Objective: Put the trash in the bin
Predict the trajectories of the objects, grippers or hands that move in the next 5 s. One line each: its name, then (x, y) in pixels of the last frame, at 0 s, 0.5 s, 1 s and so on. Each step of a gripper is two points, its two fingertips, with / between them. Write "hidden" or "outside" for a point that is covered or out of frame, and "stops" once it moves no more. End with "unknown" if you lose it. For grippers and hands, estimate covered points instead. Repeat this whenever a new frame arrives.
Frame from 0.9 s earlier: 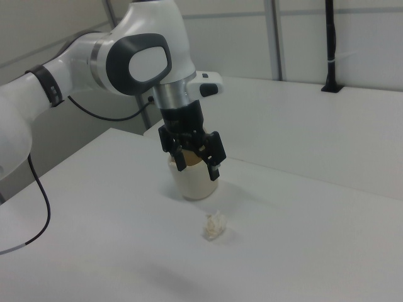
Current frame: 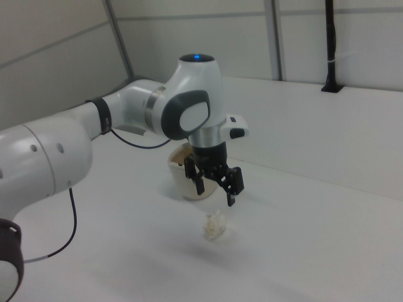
crumpled white paper: (215, 226) (215, 226) (215, 226) (217, 208) (203, 164) hidden hidden hidden hidden hidden hidden
gripper: (231, 203)/(203, 193) (223, 221)/(201, 215) (225, 222)/(217, 220) (224, 204)/(223, 204) (211, 165)/(210, 165) (194, 131)/(193, 131) (198, 134)/(185, 133) (204, 150)/(177, 146) (201, 166)/(171, 160) (209, 173)/(179, 166) (213, 177)/(183, 170)

